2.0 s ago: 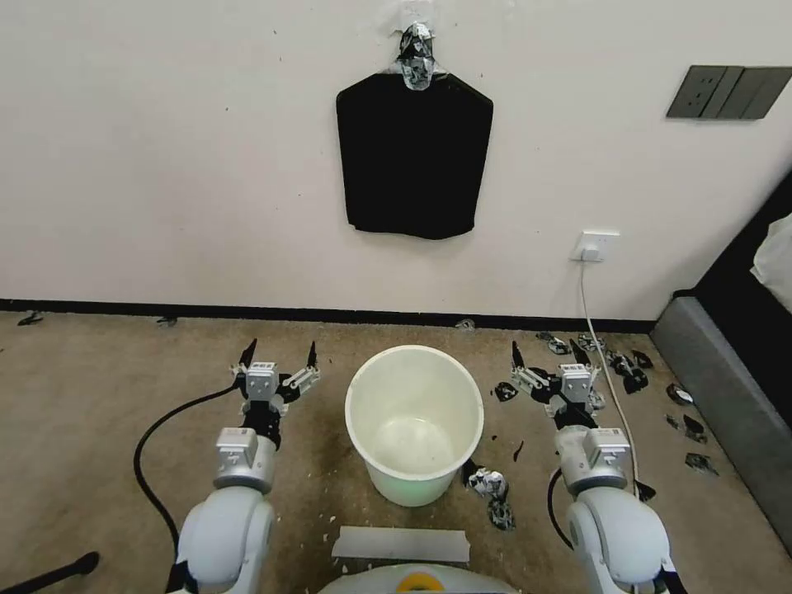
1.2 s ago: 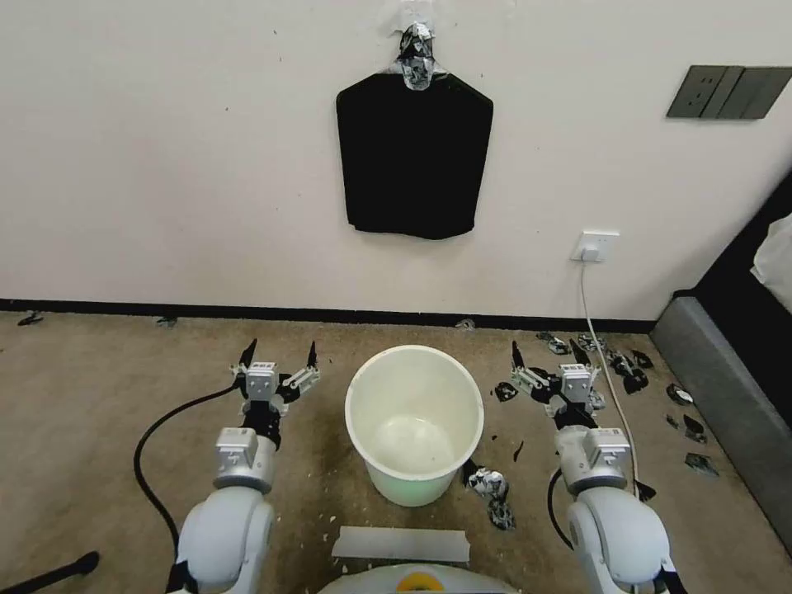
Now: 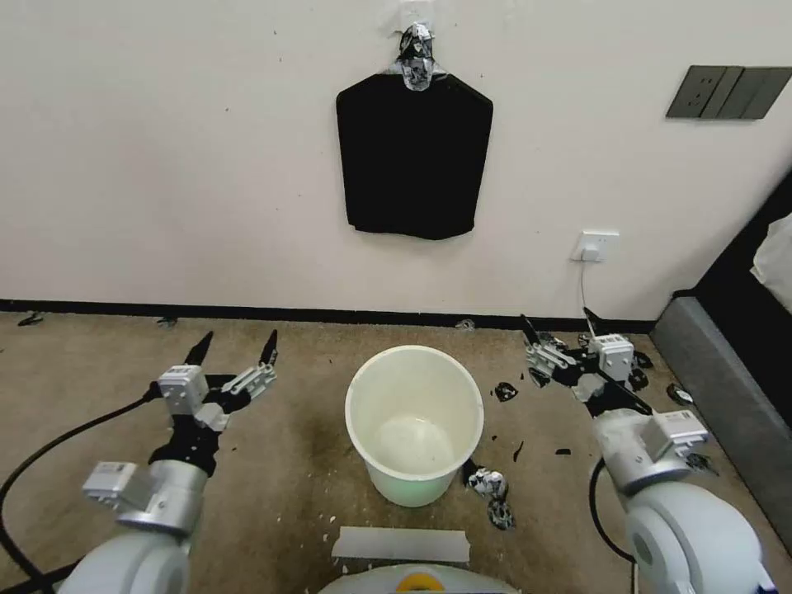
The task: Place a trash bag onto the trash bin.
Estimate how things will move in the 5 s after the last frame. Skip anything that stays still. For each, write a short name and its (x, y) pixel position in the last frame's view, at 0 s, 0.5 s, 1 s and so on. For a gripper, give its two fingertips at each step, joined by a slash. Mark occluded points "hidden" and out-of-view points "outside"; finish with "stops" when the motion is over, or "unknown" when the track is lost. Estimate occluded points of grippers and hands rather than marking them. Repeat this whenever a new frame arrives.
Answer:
robot's left gripper: (215, 338)/(277, 336) (220, 340)/(283, 341) (218, 350)/(280, 347) (225, 354)/(287, 350) (224, 357)/(285, 351) (228, 358)/(290, 353) (234, 362)/(295, 357) (238, 363)/(299, 358) stops
robot's right gripper: (585, 311)/(523, 318) (503, 221)/(448, 235) (474, 100)/(414, 106) (455, 65)/(395, 73) (437, 56)/(387, 63) (429, 62)/(392, 67) (428, 67)/(403, 71) (423, 70)/(423, 70) (420, 74)/(420, 74) (420, 101)/(420, 101) (411, 133)/(410, 133)

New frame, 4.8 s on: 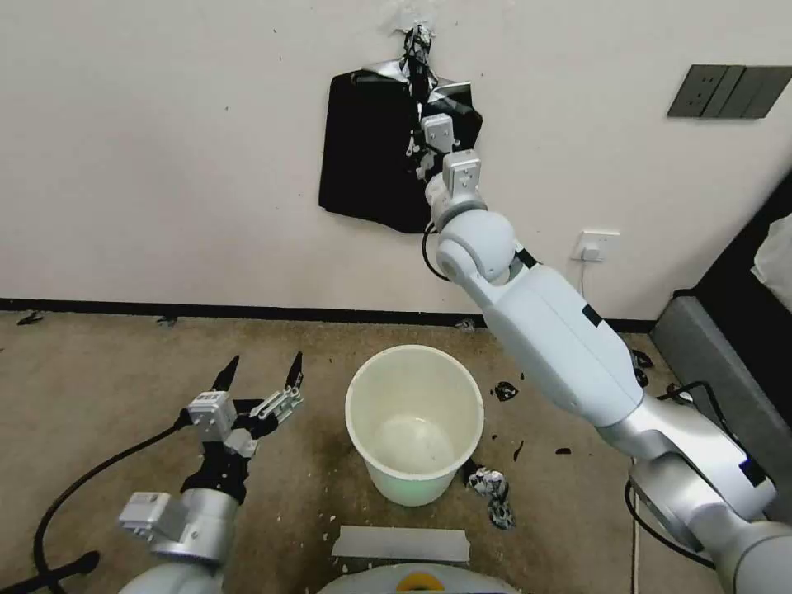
black trash bag: (401, 144) (407, 146) (413, 148) (414, 155) (413, 155) (413, 153) (414, 152) (416, 152) (419, 153) (424, 156) (428, 158)
robot's left gripper: (241, 362)/(301, 358) (244, 364)/(304, 361) (248, 364)/(308, 362) (246, 341)/(307, 345) (252, 270)/(307, 288) (294, 192)/(342, 214) (350, 131)/(395, 161) (379, 125)/(420, 161) (366, 142)/(403, 179) (381, 140)/(412, 169) (390, 145)/(399, 153)
robot's right gripper: (416, 115)/(416, 115) (412, 162)/(412, 162) (411, 207)/(411, 207) (408, 244)/(408, 244) (384, 230)/(383, 230) (387, 223)/(387, 224) (392, 218)/(392, 218) (396, 214)/(396, 215) (396, 211)/(396, 212) (405, 214)/(404, 214) (406, 215)/(406, 215)

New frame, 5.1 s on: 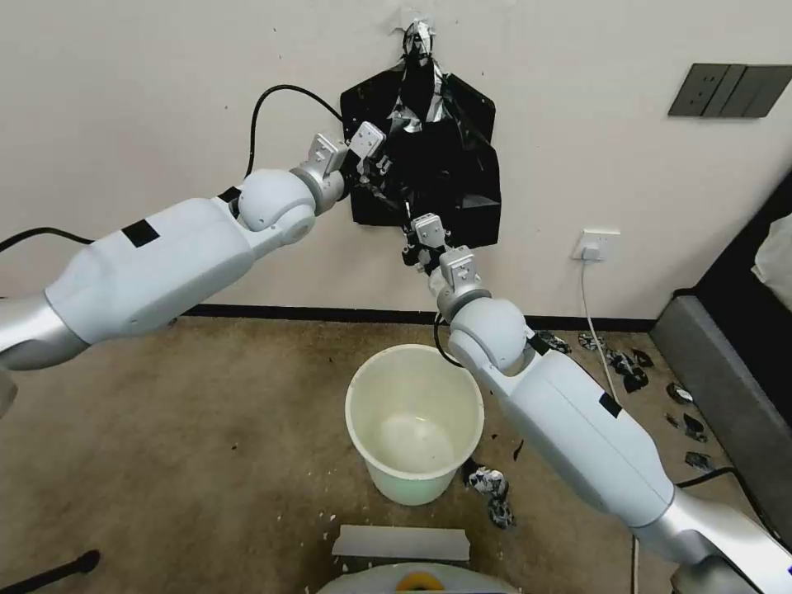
black trash bag: (428, 158) (431, 161) (428, 155) (423, 153) (420, 152) (418, 152) (419, 171) (419, 204) (418, 228) (419, 262) (407, 295)
robot's left gripper: (392, 148)/(398, 153) (396, 152)/(396, 152) (400, 151)/(400, 151) (392, 150)/(392, 150) (385, 151)/(385, 151) (381, 145)/(381, 145) (378, 178)/(378, 178) (367, 183)/(367, 183) (364, 222)/(364, 222) (366, 263)/(367, 263) (338, 297)/(338, 297)
robot's right gripper: (405, 215)/(405, 215) (420, 204)/(393, 215) (450, 139)/(395, 173) (451, 157)/(410, 184) (444, 158)/(421, 173) (437, 168)/(437, 168) (436, 172)/(436, 172) (445, 195)/(445, 195) (458, 223)/(458, 223) (487, 263)/(487, 263) (472, 294)/(472, 294)

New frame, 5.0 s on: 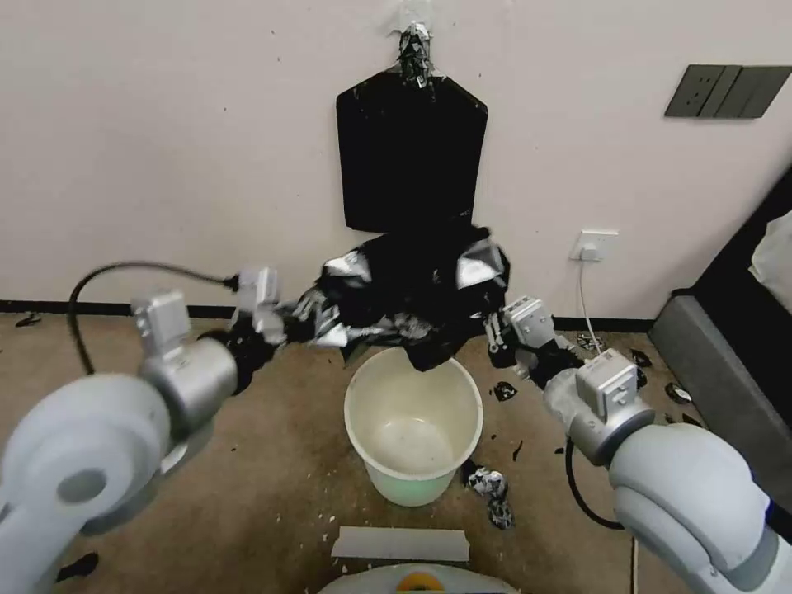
black trash bag: (407, 295) (395, 325) (387, 349) (395, 363) (404, 386) (408, 402) (406, 422) (411, 437) (407, 447) (406, 441) (406, 438)
robot's left gripper: (338, 297)/(338, 297) (330, 338)/(330, 338) (322, 356)/(322, 356) (337, 367)/(337, 367) (352, 394)/(352, 394) (357, 418)/(357, 418) (339, 434)/(339, 434) (339, 451)/(339, 451) (338, 465)/(338, 465) (336, 455)/(336, 455) (332, 449)/(332, 449)
robot's right gripper: (472, 294)/(472, 294) (455, 317)/(455, 317) (438, 344)/(438, 344) (452, 350)/(452, 351) (456, 381)/(456, 381) (458, 409)/(457, 409) (467, 423)/(466, 423) (477, 438)/(477, 438) (474, 452)/(473, 452) (472, 445)/(472, 445) (474, 438)/(474, 438)

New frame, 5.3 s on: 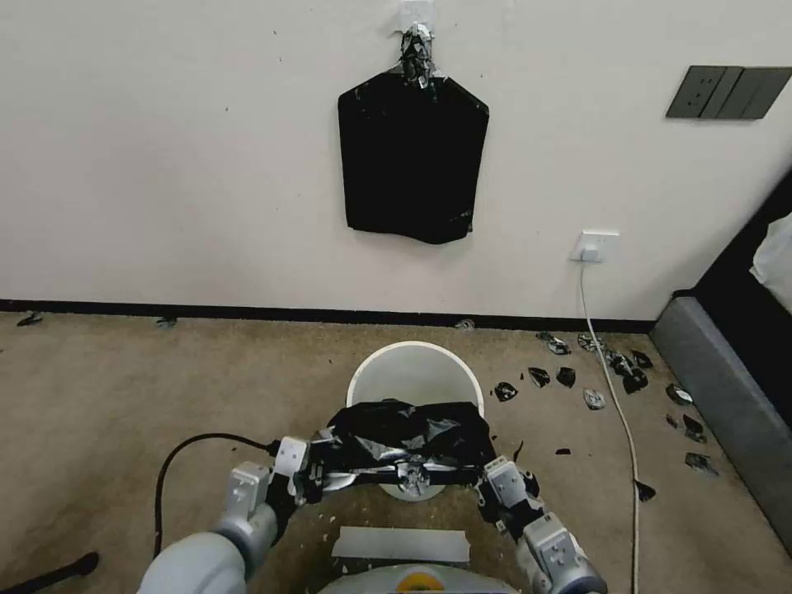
black trash bag: (406, 444) (407, 444) (407, 443) (407, 447) (406, 452) (406, 455) (406, 455) (406, 455) (406, 455) (406, 455) (390, 451)
robot's left gripper: (327, 454)/(327, 454) (326, 445)/(326, 445) (332, 454)/(332, 454) (329, 440)/(345, 445) (303, 436)/(344, 459) (308, 433)/(351, 467) (310, 414)/(351, 452) (223, 321)/(287, 330) (215, 342)/(281, 347) (235, 359)/(297, 364) (241, 364)/(303, 369)
robot's right gripper: (477, 448)/(476, 448) (483, 452)/(482, 452) (478, 463)/(478, 463) (480, 447)/(467, 453) (502, 444)/(460, 470) (509, 448)/(455, 485) (503, 416)/(446, 454) (499, 332)/(452, 372) (449, 324)/(426, 367) (423, 332)/(407, 372) (419, 342)/(411, 364)

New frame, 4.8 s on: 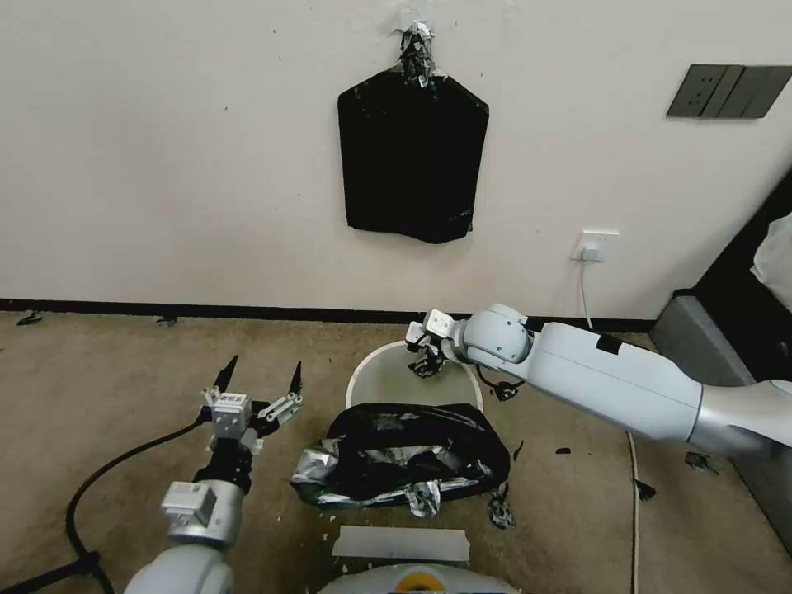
black trash bag: (406, 455) (365, 445) (364, 436) (349, 401) (356, 397) (361, 414) (366, 424) (368, 411) stops
pale green trash bin: (415, 420) (395, 415) (395, 409) (393, 391) (403, 394) (403, 411) (405, 423) (407, 420) stops
robot's left gripper: (238, 362)/(300, 366) (241, 364)/(302, 369) (247, 367)/(308, 372) (253, 370)/(313, 376) (253, 368)/(313, 372) (246, 365)/(307, 369) (249, 367)/(310, 371) (252, 369)/(312, 374) (241, 362)/(303, 365) (201, 356)/(268, 350) (201, 363)/(267, 355)
robot's right gripper: (422, 339)/(411, 368) (415, 351)/(412, 361) (421, 356)/(418, 360) (442, 359)/(440, 359) (461, 379)/(460, 378) (463, 402)/(462, 402) (466, 411)/(465, 411) (477, 409)/(454, 404) (496, 342)/(444, 350) (397, 370)/(347, 398) (374, 380)/(325, 409)

